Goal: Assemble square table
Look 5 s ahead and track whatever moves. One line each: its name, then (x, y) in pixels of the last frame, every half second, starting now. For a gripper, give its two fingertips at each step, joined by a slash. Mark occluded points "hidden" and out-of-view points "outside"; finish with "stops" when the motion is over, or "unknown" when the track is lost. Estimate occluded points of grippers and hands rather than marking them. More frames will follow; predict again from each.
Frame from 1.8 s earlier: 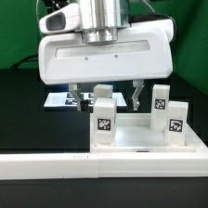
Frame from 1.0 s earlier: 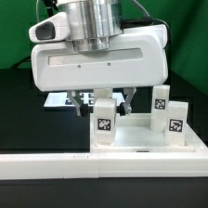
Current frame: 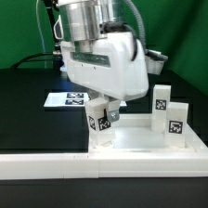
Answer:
white table leg with tags: (100, 123) (104, 124) (105, 124) (105, 124) (105, 124) (106, 125) stops
gripper: (101, 115)/(111, 119) (112, 118)/(110, 124) (115, 117)/(118, 126) (107, 114)/(131, 122) (90, 113)/(127, 118) (99, 114)/(115, 117) (104, 114)/(108, 119) (117, 115)/(110, 120) (117, 110)/(111, 121) (109, 108)/(123, 121) (105, 111)/(128, 121)

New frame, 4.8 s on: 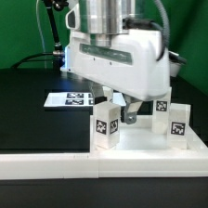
gripper: (102, 110)/(129, 121) (109, 112)/(120, 120) (114, 113)/(116, 119) (119, 116)/(111, 123) (123, 117)/(115, 122) (117, 114)/(122, 126) (106, 114)/(128, 125) (97, 115)/(120, 123) (100, 116)/(108, 122) (105, 116)/(101, 121) (114, 116)/(105, 120)

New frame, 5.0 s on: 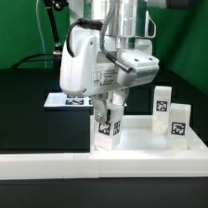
white table leg with tags: (109, 127) (108, 127) (107, 127) (106, 127) (106, 127) (106, 127) (106, 127) (103, 126) (101, 126) (100, 126) (99, 125)
white square tabletop: (140, 137) (140, 137) (140, 137) (140, 137) (140, 137) (140, 137) (140, 137) (139, 135) (138, 135) (137, 136) (136, 136)
gripper: (114, 116)/(105, 120) (116, 112)/(104, 121) (104, 111)/(114, 122) (89, 109)/(119, 112) (88, 110)/(125, 112) (86, 116)/(125, 119) (88, 116)/(121, 119) (97, 117)/(110, 119) (97, 113)/(101, 117) (107, 114)/(101, 119) (106, 115)/(96, 121)

